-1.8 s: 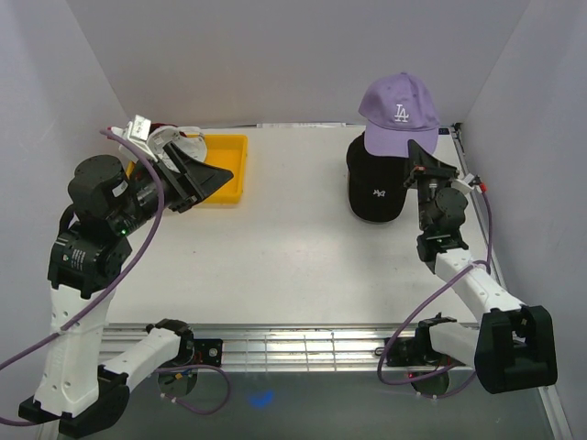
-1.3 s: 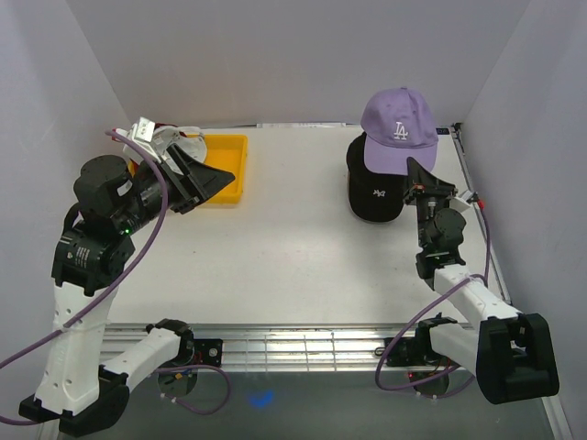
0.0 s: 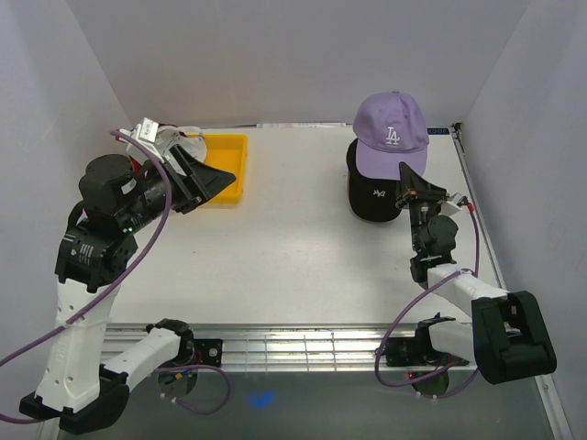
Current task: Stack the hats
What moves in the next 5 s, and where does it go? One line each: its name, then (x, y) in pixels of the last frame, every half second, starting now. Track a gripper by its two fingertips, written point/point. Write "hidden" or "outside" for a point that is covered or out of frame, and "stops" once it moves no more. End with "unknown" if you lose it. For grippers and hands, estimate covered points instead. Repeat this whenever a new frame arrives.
purple LA cap: (391, 136) (389, 148) (385, 160) (383, 168) (383, 168) (382, 169) stops
robot's left gripper: (219, 183)/(234, 175) (220, 184)/(235, 176) (221, 186)/(236, 178) (221, 188)/(236, 180) (221, 190)/(237, 182) (222, 193)/(237, 184) stops
robot's right gripper: (402, 163)/(402, 163) (400, 177)/(400, 177) (395, 188)/(395, 188) (392, 197)/(392, 197) (395, 198)/(395, 198) (394, 199)/(394, 199) (395, 201)/(395, 201) (395, 203)/(395, 203) (395, 210)/(394, 223) (394, 226)/(396, 243) (390, 232)/(397, 249)

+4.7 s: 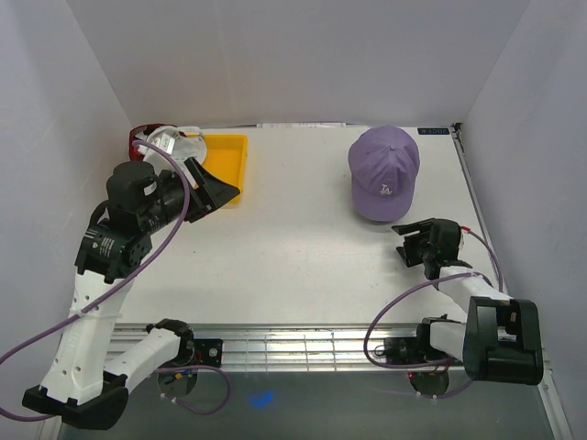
white NY cap: (174, 162) (174, 162) (174, 162) (174, 162) (175, 162) (176, 161) (179, 161) (182, 158) (187, 153) (188, 149) (188, 143)
robot's left gripper: (222, 198)/(238, 189) (222, 198)/(239, 189) (168, 179)/(188, 165) (137, 167)/(154, 155) (141, 170)/(157, 159) (143, 171)/(158, 162) (149, 169)/(156, 164) (158, 166)/(159, 166) (165, 158)/(165, 158) (167, 150)/(167, 150) (162, 139)/(162, 139)
robot's right gripper: (394, 227)/(398, 246) (360, 244)/(374, 256) (317, 235)/(335, 238) (315, 240)/(331, 241) (314, 240)/(330, 241) (312, 244)/(327, 244) (312, 245)/(327, 246) (309, 240)/(324, 240) (306, 228)/(321, 226) (300, 211)/(316, 206) (285, 197)/(301, 190)

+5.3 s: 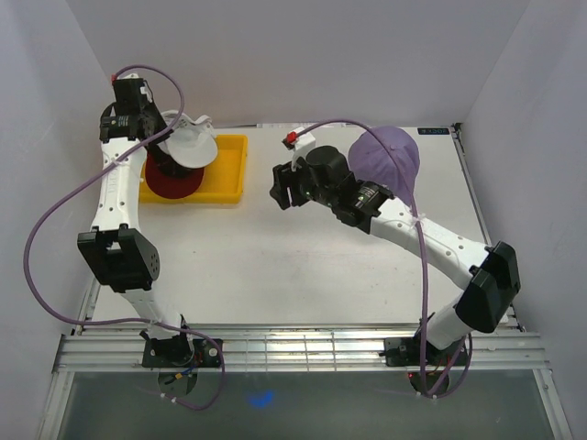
white NY cap: (188, 139) (196, 155) (199, 163) (207, 162) (213, 170) (215, 173) (211, 184) (212, 188) (252, 153) (324, 110) (380, 121)
robot's left gripper: (165, 135)/(165, 135) (169, 156)/(169, 156) (172, 164)/(172, 164) (176, 161)/(176, 161) (181, 173)/(181, 173) (185, 177)/(185, 177) (188, 178)/(188, 178) (182, 158)/(196, 150) (176, 124)/(188, 114) (195, 170)/(206, 162) (215, 186)/(227, 180)
robot's right gripper: (271, 192)/(288, 183) (246, 197)/(263, 185) (229, 199)/(246, 185) (190, 213)/(206, 194) (188, 209)/(204, 190) (193, 202)/(200, 194) (201, 199)/(201, 199) (206, 199)/(206, 199) (244, 164)/(244, 164) (365, 101)/(365, 101) (409, 143)/(409, 143)

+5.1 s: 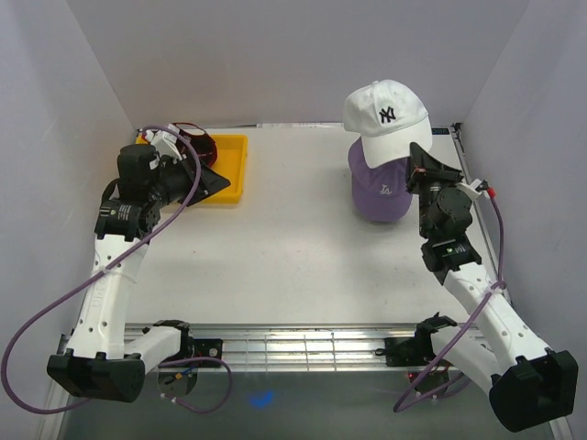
white NY cap: (388, 123) (410, 121) (406, 134) (399, 141) (393, 149) (388, 154) (386, 157) stops
robot's left gripper: (217, 187)/(229, 181) (222, 190)/(234, 185) (223, 191)/(235, 187) (223, 192)/(236, 188) (222, 192)/(235, 188) (222, 195)/(234, 191) (222, 198)/(234, 194) (221, 198)/(234, 194) stops
robot's right gripper: (414, 144)/(413, 144) (431, 152)/(431, 152) (428, 164)/(428, 164) (422, 170)/(422, 170) (413, 180)/(413, 180) (407, 187)/(407, 187) (406, 189)/(406, 189) (405, 193)/(405, 193) stops

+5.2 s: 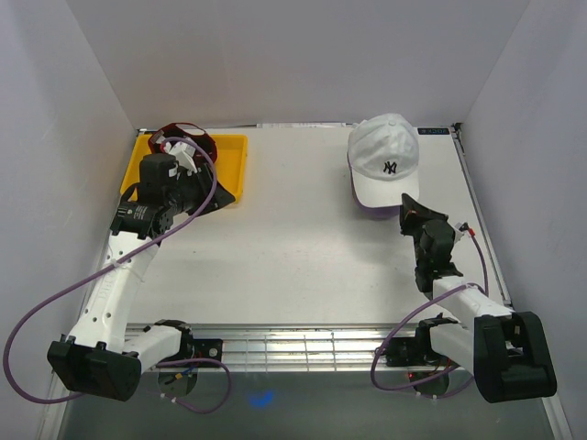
robot's left gripper: (221, 202)/(234, 198) (222, 201)/(235, 196) (225, 199)/(238, 195) (253, 177)/(265, 172) (309, 132)/(320, 128) (344, 134)/(354, 131) (349, 139)/(358, 137) (348, 141)/(358, 139) (344, 139)/(356, 138) (338, 131)/(351, 130) (332, 123)/(344, 122)
robot's right gripper: (404, 198)/(404, 198) (398, 215)/(396, 225) (402, 210)/(403, 227) (417, 167)/(424, 187) (425, 120)/(440, 139) (414, 117)/(428, 132) (402, 131)/(414, 143) (402, 132)/(413, 144) (400, 132)/(411, 146) (401, 122)/(413, 139) (412, 122)/(423, 139)

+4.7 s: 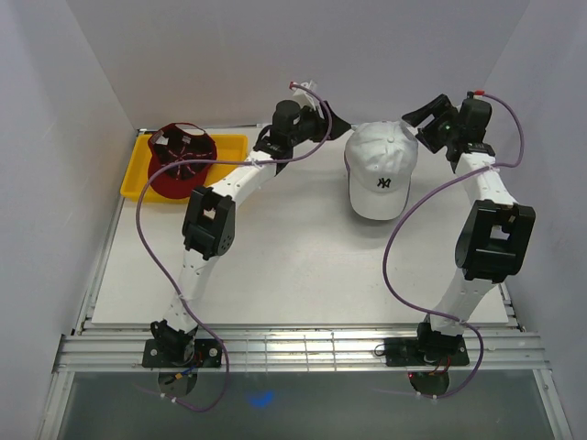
robot's left gripper: (336, 127)/(349, 126) (333, 125)/(344, 124) (346, 136)/(357, 136) (351, 141)/(358, 140) (352, 140)/(356, 139) (350, 142)/(354, 141) (343, 143)/(356, 142) (338, 136)/(352, 135) (311, 120)/(328, 117) (191, 164)/(207, 152) (133, 192)/(146, 178)
robot's right gripper: (404, 117)/(416, 135) (415, 130)/(425, 145) (414, 144)/(419, 151) (414, 146)/(416, 148) (413, 147)/(415, 150) (412, 145)/(419, 156) (411, 145)/(422, 159) (413, 135)/(425, 153) (425, 131)/(438, 150) (404, 154)/(418, 169) (379, 170)/(397, 180)

